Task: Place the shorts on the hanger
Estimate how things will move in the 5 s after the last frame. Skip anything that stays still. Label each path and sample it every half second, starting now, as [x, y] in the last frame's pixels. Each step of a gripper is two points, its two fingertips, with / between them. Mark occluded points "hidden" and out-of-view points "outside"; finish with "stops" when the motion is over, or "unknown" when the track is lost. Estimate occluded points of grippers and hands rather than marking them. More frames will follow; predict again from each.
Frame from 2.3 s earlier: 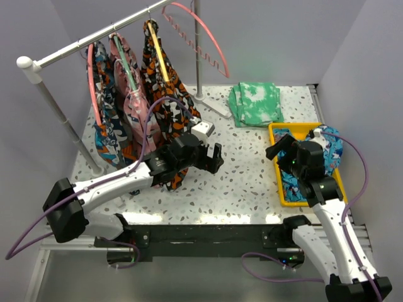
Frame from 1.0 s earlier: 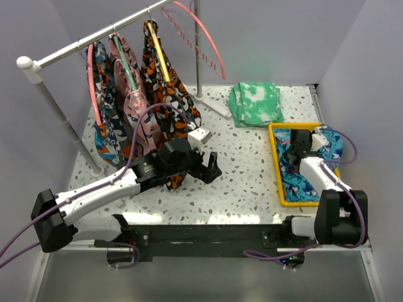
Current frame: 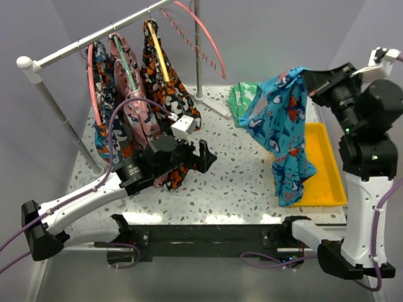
blue shark-print shorts: [282, 130] [251, 172] [249, 175] [250, 175] [246, 177] [235, 183] [236, 186] [236, 187] stops
robot's left gripper: [195, 148]/[216, 157] [186, 141]/[208, 147] [195, 148]/[216, 155] [195, 148]/[216, 155] [188, 143]/[210, 147] [198, 154]/[209, 156] [216, 164]/[223, 167] [208, 164]/[215, 166] [194, 167]/[201, 169] [203, 169]/[212, 173] [220, 150]/[232, 155]
robot's right gripper: [302, 73]/[302, 73] [233, 147]/[250, 151] [289, 139]/[306, 153] [288, 154]/[288, 155] [229, 139]/[229, 139] [248, 189]/[249, 189] [251, 175]/[262, 178] [223, 190]/[234, 188] [201, 197]/[214, 190] [237, 193]/[237, 193] [250, 201]/[250, 201]

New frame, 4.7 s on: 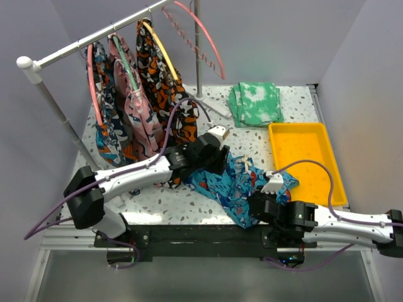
blue shark-print shorts: [239, 187] [239, 187] [239, 187] [233, 181] [240, 161] [248, 118] [237, 142] [232, 165] [233, 171] stops
robot's left gripper: [215, 161]/[226, 166] [223, 146]/[235, 153] [222, 153]/[231, 159] [206, 148]/[207, 148] [207, 120]/[207, 120] [218, 80]/[218, 80] [215, 107]/[215, 107] [200, 181]/[202, 181] [198, 184]/[205, 188] stops
robot's right gripper: [249, 199]/[249, 199] [250, 202]/[250, 202] [250, 201]/[251, 201] [259, 189]/[259, 189] [276, 135]/[276, 135] [276, 56]/[276, 56] [271, 106]/[271, 106] [264, 177]/[269, 180] [249, 144]/[264, 149] [225, 68]/[242, 66] [203, 50]/[213, 47]

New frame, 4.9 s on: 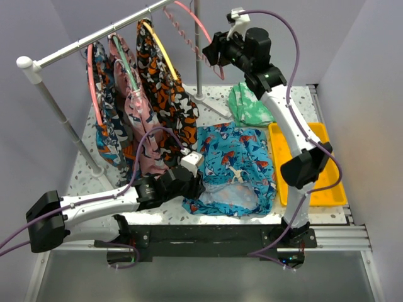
pink plastic hanger: [195, 38] [191, 38] [193, 38] [197, 35] [200, 40] [230, 86] [259, 149] [258, 184] [253, 202] [245, 197] [237, 191]
robot's left gripper: [197, 184]/[205, 188] [197, 184]/[205, 188] [198, 184]/[205, 188] [198, 183]/[205, 187] [197, 180]/[206, 185] [193, 180]/[203, 185] [190, 193]/[198, 196] [198, 190]/[198, 190] [198, 181]/[198, 181] [204, 181]/[204, 181] [197, 179]/[197, 179]
robot's right gripper: [204, 50]/[214, 46] [201, 55]/[204, 54] [202, 53]/[204, 52] [204, 47]/[205, 46] [210, 56]/[211, 56] [240, 96]/[242, 95] [273, 177]/[274, 176] [279, 203]/[280, 202] [269, 212]/[271, 212] [260, 209]/[261, 208] [248, 205]/[249, 204]

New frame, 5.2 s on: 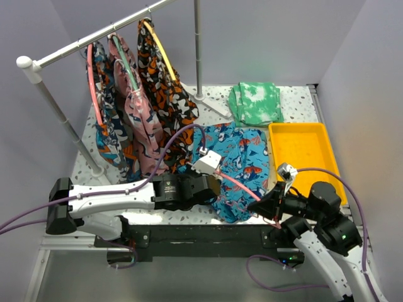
pink plastic hanger: [234, 190] [228, 188] [224, 185] [224, 185] [224, 185] [224, 185] [223, 185] [219, 190] [215, 195] [215, 198] [214, 201]
robot's left gripper: [195, 177]/[195, 177] [203, 181]/[203, 181] [200, 180]/[205, 184] [203, 170]/[216, 180] [210, 158]/[222, 168] [217, 157]/[227, 165] [221, 163]/[221, 163] [213, 167]/[213, 167] [211, 172]/[212, 173] [213, 174]/[213, 175] [212, 177]/[213, 178]
robot's right gripper: [248, 206]/[248, 205] [241, 204]/[241, 203] [239, 203]/[240, 202] [239, 203]/[240, 202] [239, 203]/[240, 202] [239, 203]/[239, 202] [239, 200]/[243, 196] [249, 171]/[260, 172] [234, 204]/[241, 203] [226, 213]/[234, 209] [225, 217]/[235, 212]

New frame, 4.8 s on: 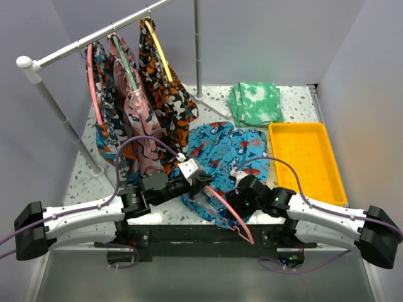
blue shark-print shorts: [224, 173] [224, 173] [224, 173] [224, 173] [224, 172] [225, 168] [225, 166] [224, 164] [224, 164] [231, 164] [242, 165]
pink plastic hanger: [214, 201] [214, 201] [214, 201] [214, 200] [210, 190] [209, 183] [206, 180] [205, 179] [210, 177] [221, 171] [235, 164]
robot's left gripper: [212, 177]/[213, 178] [212, 177]/[213, 178] [212, 176]/[212, 177] [211, 176]/[212, 177] [204, 168]/[205, 168] [202, 160]/[203, 160] [191, 158]/[192, 158] [191, 158]/[192, 158] [201, 159]/[202, 159] [210, 158]/[211, 158] [227, 146]/[228, 147]
robot's right gripper: [226, 217]/[235, 212] [223, 217]/[235, 210] [225, 220]/[235, 213] [231, 219]/[235, 216] [239, 208]/[239, 208] [248, 199]/[248, 199] [260, 198]/[260, 198] [261, 190]/[261, 190] [255, 182]/[255, 182] [256, 169]/[256, 169] [272, 143]/[272, 143]

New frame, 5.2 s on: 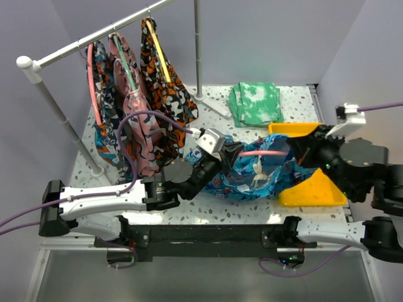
blue shark-print shorts: [251, 167] [256, 164] [251, 154] [252, 148] [254, 141] [249, 147] [243, 144] [244, 146] [244, 148] stops
pink plastic hanger: [247, 160] [259, 140] [247, 123] [249, 116] [251, 107] [240, 112] [233, 107] [234, 111] [235, 114] [237, 115] [240, 114]
robot's left gripper: [242, 143]/[243, 144] [257, 115]/[258, 116] [261, 105]/[262, 106] [260, 96]/[260, 97] [266, 93]/[266, 94] [251, 97]/[251, 98] [248, 96]/[248, 97] [245, 97]/[245, 98] [248, 103]/[248, 104] [250, 103]/[250, 104] [256, 98]/[256, 99]
robot's right gripper: [288, 138]/[288, 138] [298, 138]/[298, 138] [272, 115]/[272, 115] [278, 102]/[278, 102] [295, 114]/[298, 114] [280, 133]/[295, 130] [286, 150]/[305, 141] [269, 154]/[286, 142] [263, 150]/[273, 142] [264, 152]/[269, 148] [267, 151]/[269, 149]

